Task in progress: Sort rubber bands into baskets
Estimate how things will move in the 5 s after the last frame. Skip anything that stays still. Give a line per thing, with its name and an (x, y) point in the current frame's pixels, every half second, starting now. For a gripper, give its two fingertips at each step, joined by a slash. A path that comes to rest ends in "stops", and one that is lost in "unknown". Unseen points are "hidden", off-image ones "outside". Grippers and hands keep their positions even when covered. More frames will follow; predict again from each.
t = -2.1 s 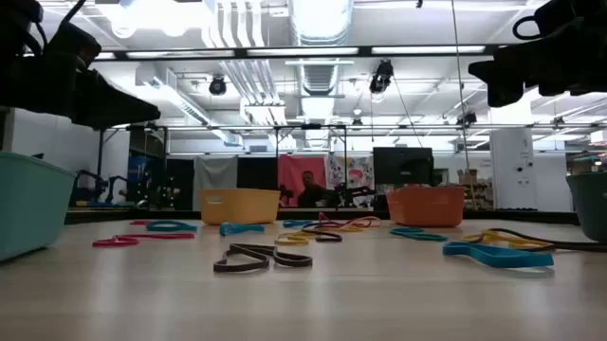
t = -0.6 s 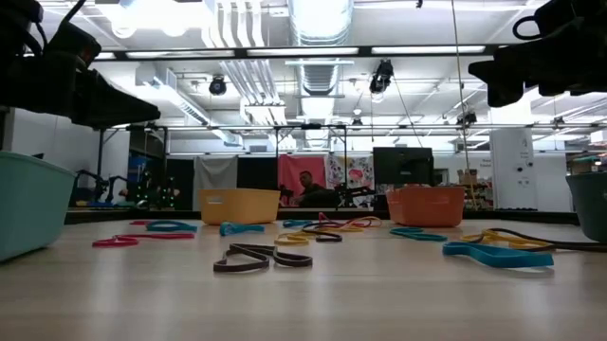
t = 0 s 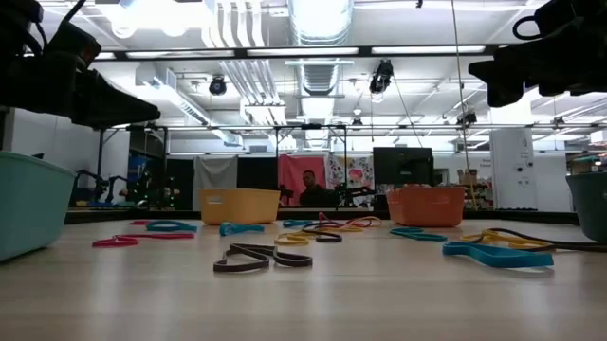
robot's left gripper: (159, 114)/(156, 111) (159, 114)/(156, 111) (161, 98)/(158, 86) (161, 74)/(157, 53) (161, 73)/(158, 51) (164, 78)/(157, 53) (137, 139)/(135, 132) (164, 155)/(159, 153) (168, 194)/(163, 195) (166, 222)/(160, 226) (166, 229)/(165, 230)
robot's right gripper: (491, 71)/(470, 81) (491, 71)/(470, 81) (491, 71)/(470, 81) (454, 48)/(444, 64) (428, 71)/(421, 88) (411, 87)/(409, 100) (406, 83)/(404, 94) (406, 84)/(404, 95) (407, 85)/(404, 94) (408, 88)/(405, 96) (409, 90)/(406, 98)

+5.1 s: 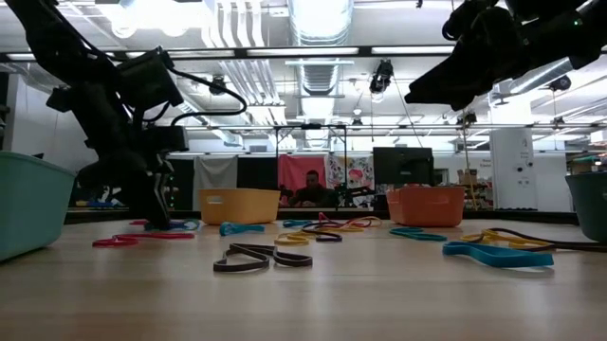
blue rubber band: (173, 224) (194, 199) (216, 174) (235, 158) (239, 173) hidden hidden hidden hidden hidden hidden
robot's left gripper: (166, 229)/(166, 229) (178, 203)/(178, 203) (220, 133)/(220, 133) (234, 161)/(234, 161) (232, 177)/(232, 177) (232, 177)/(233, 177) (230, 175)/(234, 176) (219, 136)/(218, 133) (201, 116)/(200, 113) (200, 110)/(198, 107) (206, 109)/(204, 106)
robot's right gripper: (409, 90)/(406, 98) (409, 90)/(406, 98) (409, 90)/(406, 98) (408, 89)/(406, 98) (408, 90)/(406, 99) (409, 89)/(406, 99) (408, 90)/(406, 99) (405, 97)/(406, 102) (405, 96)/(407, 103) (404, 95)/(407, 104) (374, 77)/(380, 84)

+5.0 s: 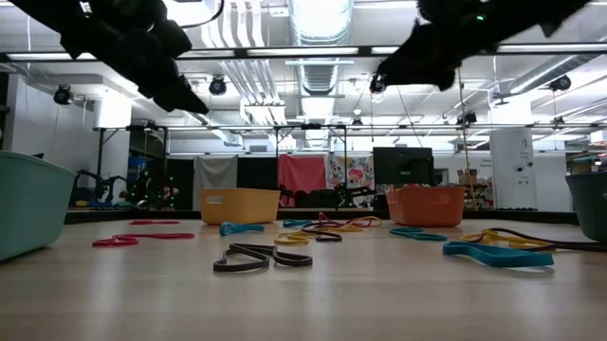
red rubber band: (347, 222) (347, 222) (347, 222) (347, 222) (348, 220) (340, 197) (384, 153) (407, 150) (418, 164) (421, 168) (427, 168)
robot's left gripper: (206, 109)/(204, 106) (221, 87)/(220, 84) (223, 84)/(222, 80) (223, 84)/(222, 80) (224, 83)/(223, 79) (224, 83)/(223, 80) (224, 86)/(223, 82) (226, 83)/(225, 80) stops
robot's right gripper: (374, 77)/(380, 84) (330, 118)/(334, 119) (312, 181)/(319, 181) (323, 221)/(331, 218) (328, 223)/(328, 222) (323, 156)/(323, 156) (369, 99)/(369, 99) (404, 116)/(404, 116) (422, 141)/(422, 141) (426, 140)/(426, 140) (431, 140)/(431, 140)

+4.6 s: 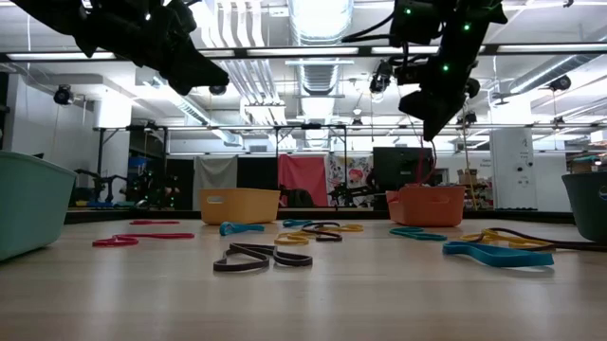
red rubber band: (420, 168) (429, 168) (425, 169) (411, 177) (414, 180) hidden hidden hidden hidden hidden hidden
robot's right gripper: (429, 139)/(429, 139) (431, 140)/(431, 140) (420, 141)/(420, 141) (409, 161)/(409, 161) (423, 171)/(423, 171) (422, 179)/(422, 179) (425, 200)/(425, 200) (416, 200)/(416, 199) (411, 197)/(418, 196) (393, 164)/(403, 165) (355, 116)/(359, 119)

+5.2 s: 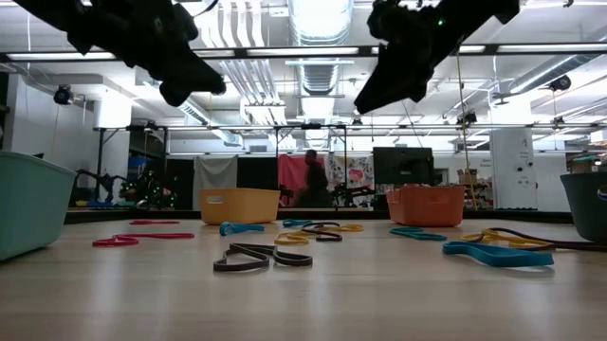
blue rubber band: (241, 228) (241, 228) (241, 228) (241, 228) (241, 228) (239, 228) (232, 228) (228, 228) stops
robot's left gripper: (220, 85)/(218, 79) (208, 93)/(209, 86) (223, 153)/(227, 148) (239, 186)/(244, 182) (234, 213)/(245, 210) (229, 233)/(239, 233) (229, 229)/(229, 229) (232, 175)/(232, 175) (201, 197)/(197, 197) (209, 215)/(205, 216) (209, 231)/(208, 231)
robot's right gripper: (357, 104)/(359, 108) (371, 108)/(373, 111) (371, 108)/(373, 112) (371, 107)/(374, 113) (371, 108)/(374, 114) (371, 108)/(375, 115) (371, 109)/(375, 115) (372, 110)/(375, 116) (373, 112)/(376, 118) (376, 118)/(379, 123) (376, 119)/(379, 124)

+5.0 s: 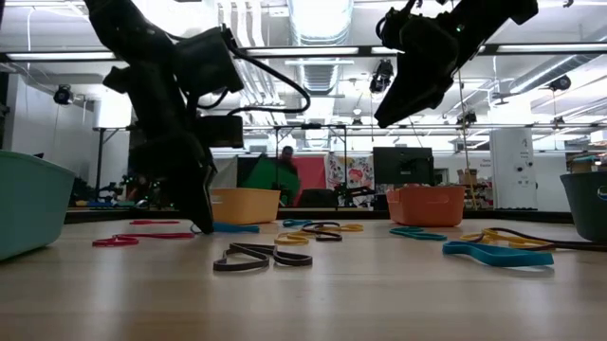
blue rubber band: (226, 228) (229, 192) (230, 156) (223, 179) hidden hidden hidden hidden hidden hidden hidden
robot's left gripper: (209, 231)/(208, 231) (220, 192)/(220, 192) (231, 130)/(231, 130) (221, 176)/(221, 176) (225, 184)/(226, 184) (226, 181)/(230, 181) (241, 139)/(244, 136) (239, 105)/(239, 101) (233, 109)/(233, 105) stops
robot's right gripper: (376, 119)/(379, 124) (376, 119)/(379, 124) (364, 117)/(369, 122) (361, 120)/(368, 124) (362, 122)/(369, 125) (362, 122)/(369, 125) (363, 124)/(371, 128) (360, 117)/(368, 127) (366, 105)/(371, 119) stops

